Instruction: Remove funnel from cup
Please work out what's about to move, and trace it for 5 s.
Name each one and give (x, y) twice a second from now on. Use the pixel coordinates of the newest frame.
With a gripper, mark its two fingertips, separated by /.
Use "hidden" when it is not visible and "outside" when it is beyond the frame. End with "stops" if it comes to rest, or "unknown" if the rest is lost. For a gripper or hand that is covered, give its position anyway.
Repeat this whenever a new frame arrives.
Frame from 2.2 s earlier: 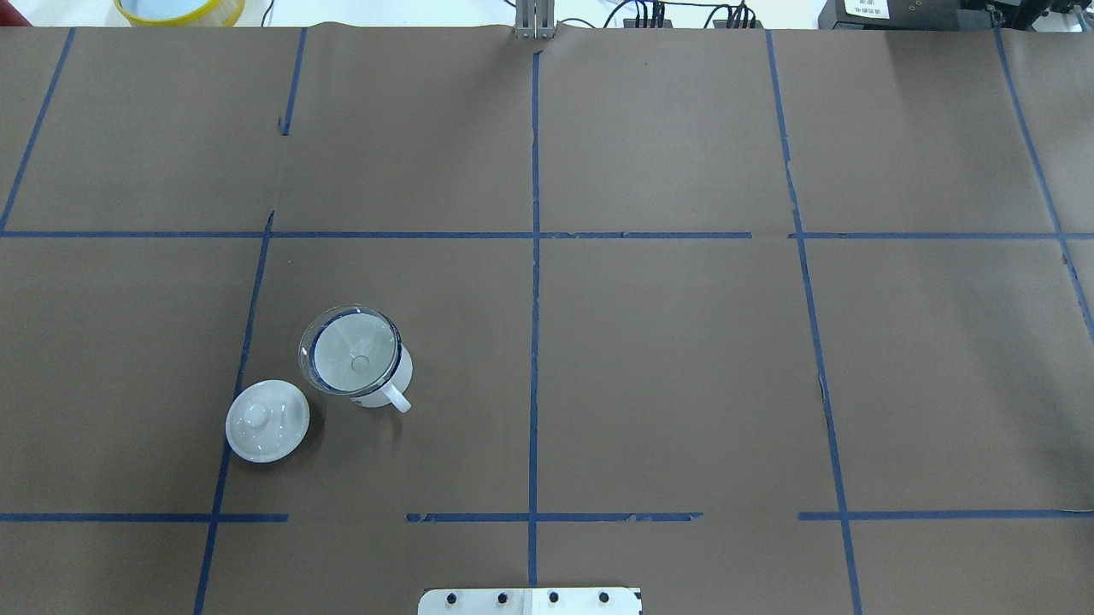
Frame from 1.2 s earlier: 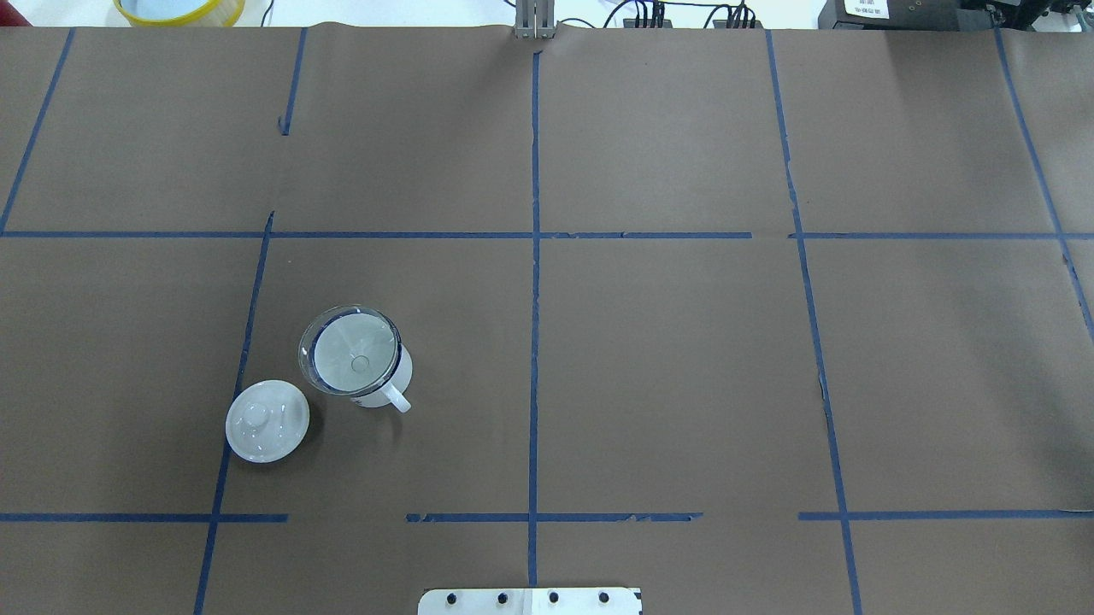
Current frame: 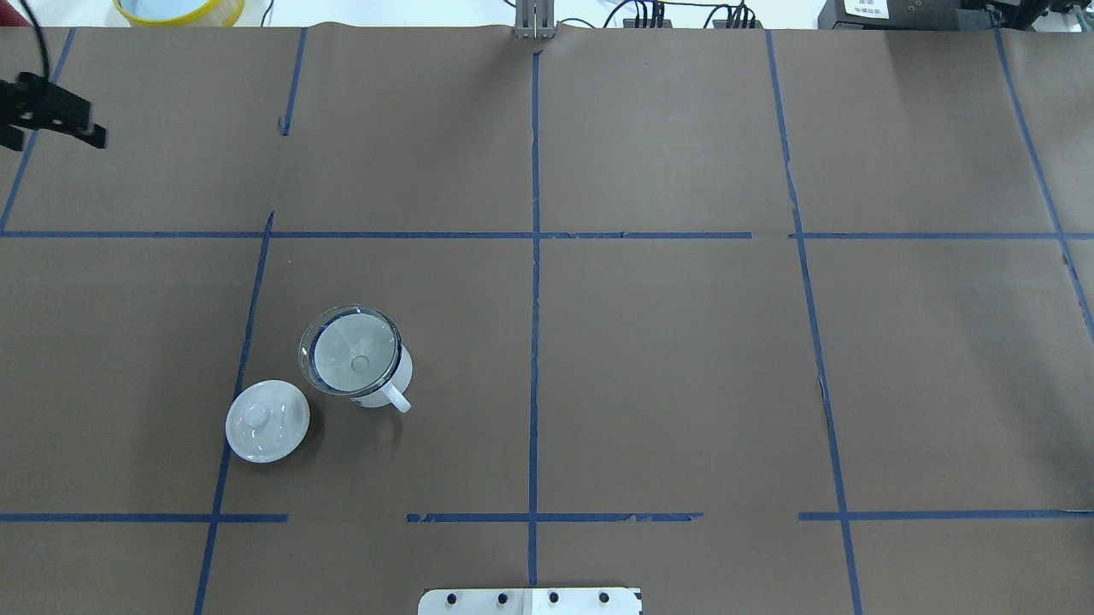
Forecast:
clear glass funnel: (350, 352) (350, 352) (350, 352) (347, 352) (342, 351) (329, 307) (317, 189) (326, 104) (341, 99) (359, 130) (364, 137)
robot's left gripper: (27, 144)/(104, 143) (286, 250)/(359, 230) (352, 330)/(422, 312) (368, 346)/(417, 334) (388, 345)/(391, 344) (384, 294)/(387, 293) (348, 137)/(351, 134) (340, 57)/(341, 54) (341, 56)/(341, 53) (362, 96)/(362, 93) (365, 107)/(367, 92)

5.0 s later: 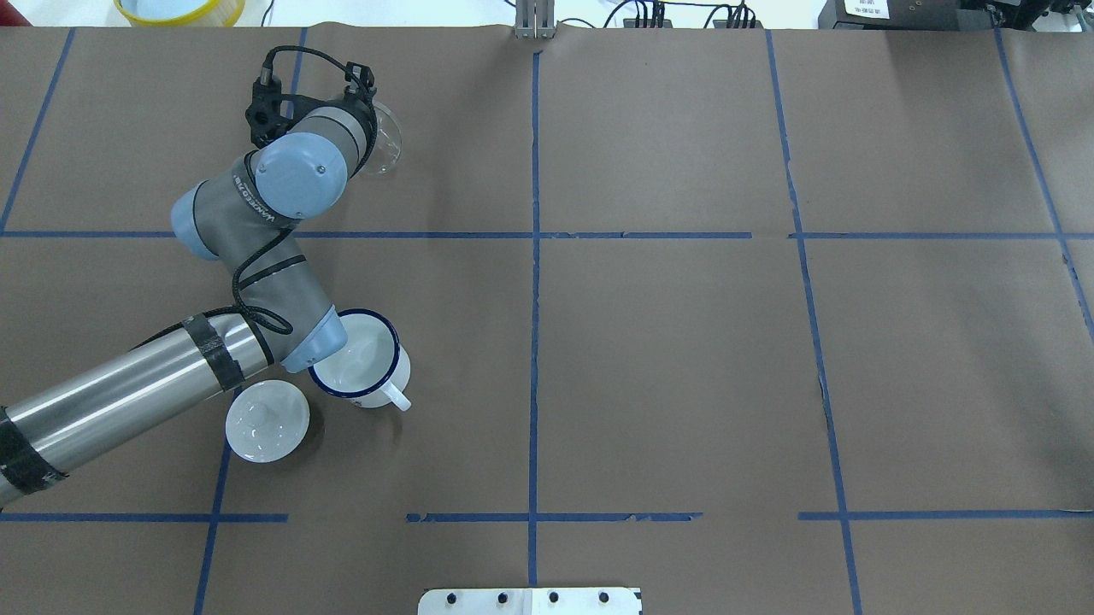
white round lid: (267, 420) (267, 420) (267, 420) (267, 420) (267, 420) (267, 420) (267, 420) (269, 420) (273, 419) (250, 408) (254, 382)
robot's left gripper: (365, 106)/(367, 94) (362, 118)/(381, 61) (313, 151)/(363, 102) (153, 258)/(228, 232) (159, 342)/(236, 329) (202, 394)/(274, 386) (219, 409)/(287, 403) (229, 414)/(292, 409) (252, 413)/(278, 412) (234, 405)/(262, 403) (214, 378)/(246, 375)

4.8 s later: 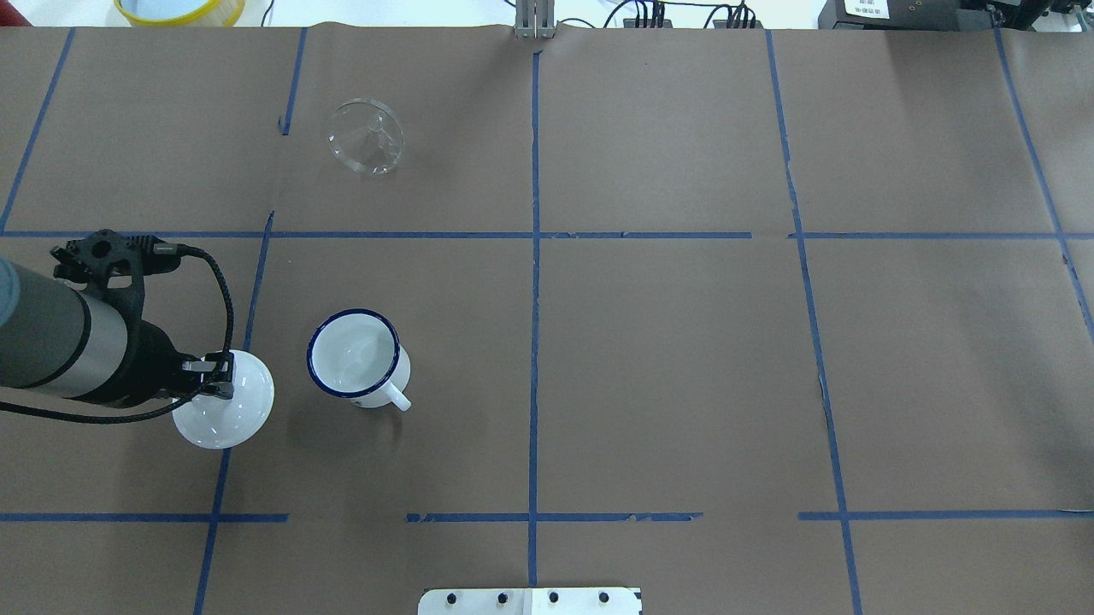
white round lid: (222, 398) (306, 358) (348, 345) (350, 347) (347, 347) (347, 349) stops
robot's left gripper: (201, 391)/(232, 389) (284, 349)/(314, 345) (329, 333)/(358, 329) (329, 332)/(358, 329) (326, 333)/(355, 330) (327, 335)/(355, 332) (327, 336)/(356, 333) (327, 337)/(356, 334) (328, 338)/(356, 335) (332, 343)/(360, 340) (317, 348)/(375, 342)

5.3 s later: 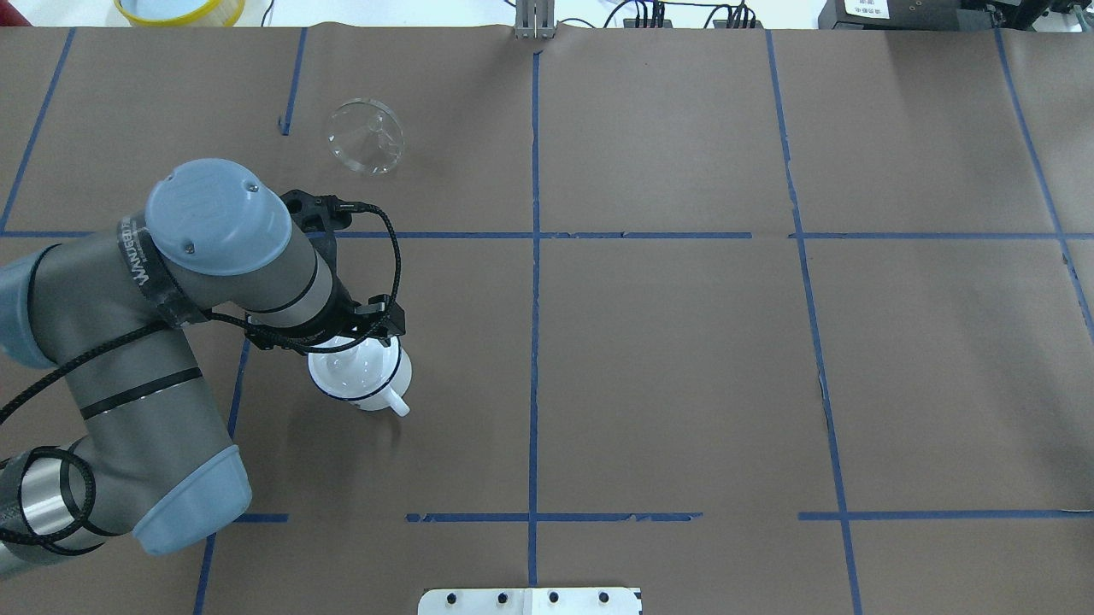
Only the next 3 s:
robot's left gripper: (309, 346)/(382, 339) (244, 280)/(318, 285) outside/(63, 212) outside outside outside outside

